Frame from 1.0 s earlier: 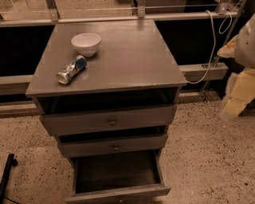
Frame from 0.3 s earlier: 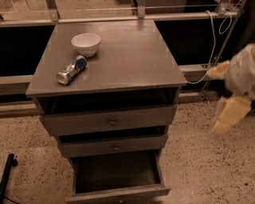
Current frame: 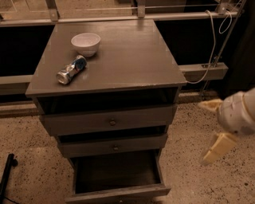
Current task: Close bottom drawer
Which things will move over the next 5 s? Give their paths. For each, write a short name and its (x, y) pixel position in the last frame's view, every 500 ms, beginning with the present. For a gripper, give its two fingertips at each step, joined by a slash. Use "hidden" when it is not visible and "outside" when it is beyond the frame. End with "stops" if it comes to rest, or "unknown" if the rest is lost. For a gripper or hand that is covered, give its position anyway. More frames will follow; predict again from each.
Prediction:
robot gripper: (198, 105)/(202, 163) (196, 113)/(198, 170) (187, 124)/(185, 179) (155, 139)/(156, 192) (148, 138)/(151, 189) (131, 144)/(137, 194) (120, 151)/(130, 199) (120, 153)/(130, 199) (123, 159)/(131, 201) (126, 179)/(130, 202) (129, 194)/(130, 202)

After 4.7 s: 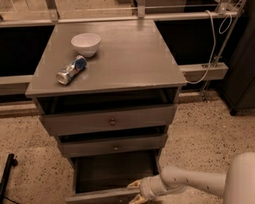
gray wooden bottom drawer: (118, 178) (118, 178) (117, 177) (117, 176) (117, 175) (117, 172) (117, 170) (117, 168) (116, 166) (116, 165) (116, 163)
robot gripper: (127, 187)/(129, 202) (129, 197)/(130, 202) (130, 199)/(130, 201) (129, 196)/(129, 198) (129, 193)/(129, 195) (128, 187)/(128, 189) (127, 183)/(127, 185) (126, 181)/(126, 182) (127, 177)/(127, 179) (128, 172)/(128, 174) (128, 169)/(128, 171)

